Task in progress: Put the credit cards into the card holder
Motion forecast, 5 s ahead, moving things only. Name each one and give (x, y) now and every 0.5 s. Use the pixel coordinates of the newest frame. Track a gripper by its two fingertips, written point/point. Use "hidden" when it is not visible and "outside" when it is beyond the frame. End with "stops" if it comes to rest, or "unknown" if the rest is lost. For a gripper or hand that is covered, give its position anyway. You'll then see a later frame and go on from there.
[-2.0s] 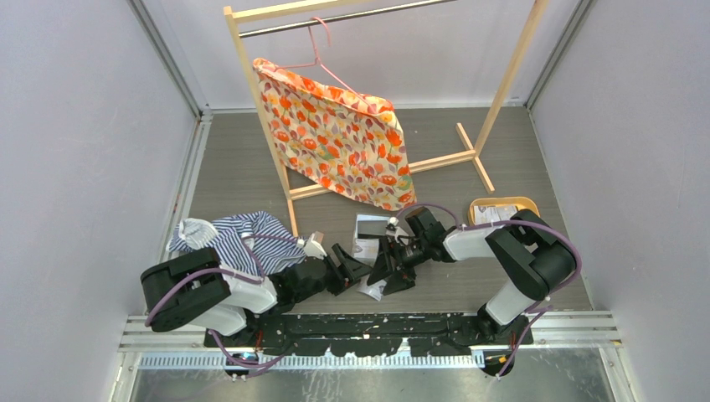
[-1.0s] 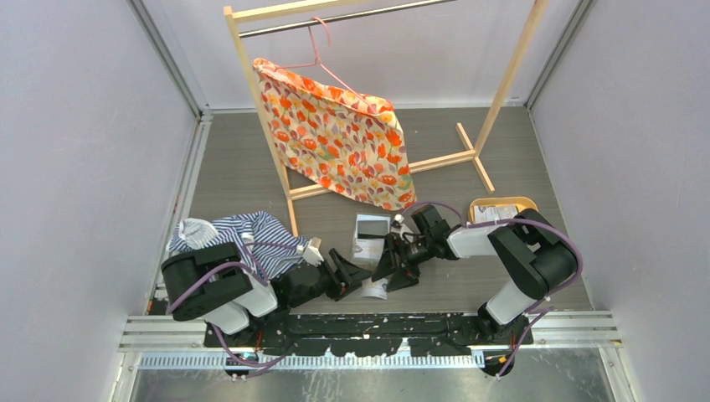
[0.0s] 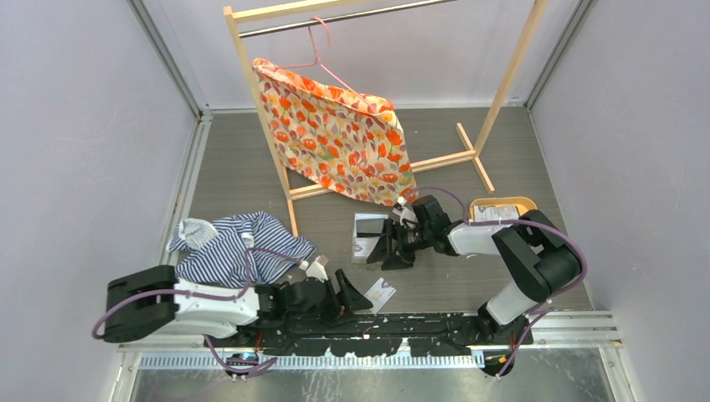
white credit card: (379, 294) (379, 294) (379, 294) (380, 294) (380, 294) (381, 293) (381, 291) (382, 290) (383, 281) stops
robot's left gripper: (355, 315)/(371, 303) (358, 310)/(374, 297) (361, 311)/(377, 296) (364, 307)/(379, 291) (366, 304)/(379, 287) (369, 304)/(382, 287) (374, 303)/(387, 286) (370, 301)/(382, 283) (369, 290)/(381, 272) (366, 284)/(379, 269) (353, 276)/(372, 270)
robot's right gripper: (369, 261)/(383, 267) (373, 263)/(387, 267) (377, 267)/(390, 270) (376, 274)/(389, 276) (373, 277)/(386, 279) (372, 274)/(385, 276) (370, 271)/(382, 273) (370, 271)/(382, 273) (369, 272)/(382, 274) (373, 267)/(388, 267) (397, 261)/(403, 247)

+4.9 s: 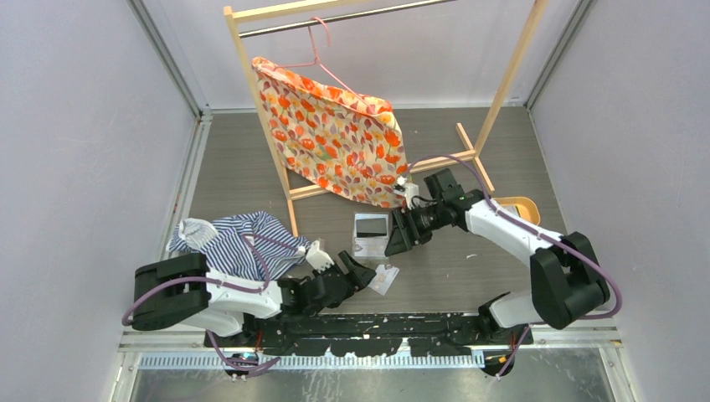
white credit card: (383, 279) (383, 279) (388, 283) (391, 284) (395, 284) (397, 283) (396, 283) hidden hidden hidden hidden
robot's left gripper: (355, 280)/(373, 270) (359, 268)/(376, 267) (380, 276)/(386, 275) (381, 278)/(387, 276) (388, 284)/(392, 280) (382, 284)/(387, 279) (380, 278)/(387, 274) (376, 270)/(377, 270) (381, 268)/(381, 268) (388, 271)/(390, 271) (391, 269)/(393, 269)
robot's right gripper: (386, 254)/(398, 248) (417, 280)/(412, 262) (404, 281)/(403, 281) (401, 279)/(401, 279) (400, 270)/(400, 270) (400, 269)/(400, 267) (415, 292)/(414, 292) stops

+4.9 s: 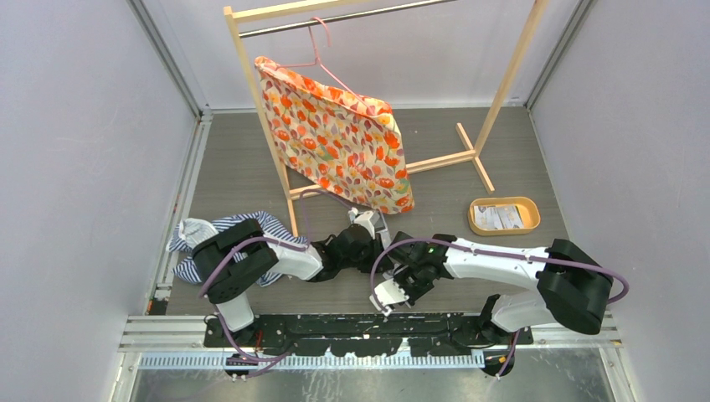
robot's left gripper: (391, 269)/(393, 269) (390, 270)/(392, 270) (387, 273)/(388, 273) (384, 276)/(385, 276) (378, 288)/(379, 287) (386, 306)/(387, 305) (383, 308)/(385, 307) (384, 307)/(386, 306) (387, 305)/(390, 303) (392, 304)/(395, 301) (394, 296)/(397, 293)
robot's right gripper: (410, 292)/(410, 292) (410, 292)/(410, 292) (411, 292)/(411, 292) (411, 292)/(411, 292) (411, 293)/(408, 288) (396, 269)/(390, 262) (406, 272)/(401, 257) (417, 280)/(414, 267) stops

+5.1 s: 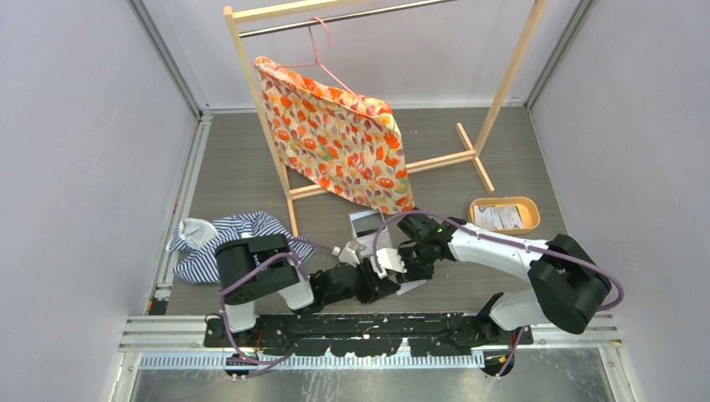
robot's left gripper: (394, 288)/(398, 285) (382, 279)/(386, 276) (366, 278)/(381, 273) (374, 278)/(388, 274) (388, 280)/(402, 274) (393, 281)/(406, 274) (399, 281)/(411, 272) (397, 281)/(409, 273) (397, 282)/(409, 274) (396, 283)/(408, 274) (386, 282)/(401, 277)
robot's right gripper: (411, 281)/(407, 269) (410, 275)/(409, 262) (402, 243)/(409, 241) (409, 251)/(425, 262) (411, 255)/(430, 268) (405, 261)/(423, 272) (401, 266)/(416, 277) (412, 258)/(432, 267) (406, 258)/(424, 268) (399, 269)/(414, 278) (402, 248)/(417, 256)

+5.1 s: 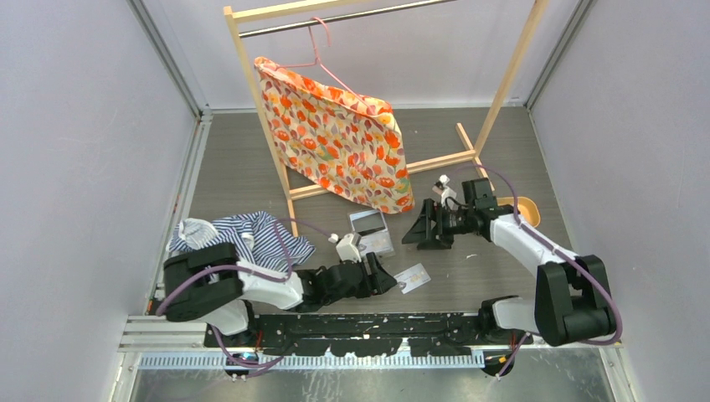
open grey card holder: (372, 234) (372, 234) (372, 234) (370, 235) (371, 237) (377, 240) (393, 241) (397, 241) stops
grey card with black stripe: (368, 224) (368, 224) (368, 224) (366, 225) (367, 228) (371, 231) (384, 237) (387, 237) stops
robot's left gripper: (379, 282)/(395, 280) (363, 266)/(386, 276) (352, 243)/(375, 260) (335, 233)/(359, 238) (338, 228)/(361, 227) (345, 226)/(364, 225) (355, 240)/(375, 239) (351, 241)/(372, 239) (354, 238)/(374, 236) (369, 240)/(379, 238) (377, 249)/(377, 248)
robot's right gripper: (403, 242)/(416, 247) (434, 269)/(437, 245) (430, 285)/(423, 261) (388, 262)/(386, 245) (381, 261)/(380, 256) (403, 259)/(403, 259) (432, 249)/(431, 242) (442, 218)/(453, 200) (452, 210)/(467, 205) (439, 221)/(450, 217) (422, 239)/(429, 236)

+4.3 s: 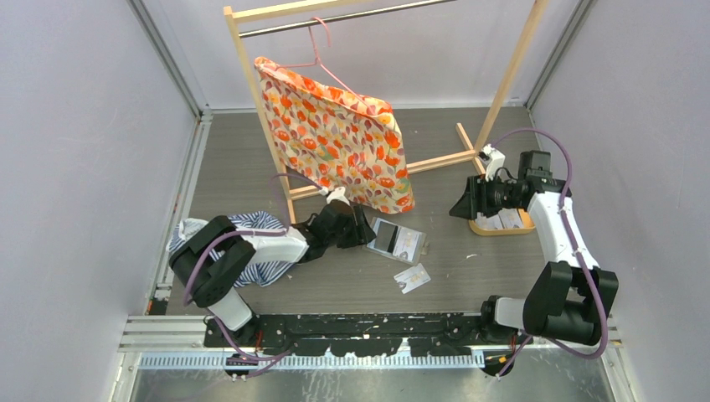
grey card with black stripe: (387, 237) (391, 238) (394, 239) (396, 240) (397, 240) (397, 240) (397, 240) (403, 240) (405, 241) stops
robot's left gripper: (360, 238)/(375, 235) (376, 244)/(378, 244) (375, 260)/(376, 260) (359, 254)/(377, 252) (368, 249)/(384, 248) (385, 240)/(401, 239) (386, 243)/(402, 243) (390, 245)/(405, 245) (394, 245)/(406, 244) (400, 241)/(412, 239) (403, 241)/(411, 239)
robot's right gripper: (451, 212)/(463, 208) (428, 230)/(437, 225) (421, 240)/(425, 239) stops

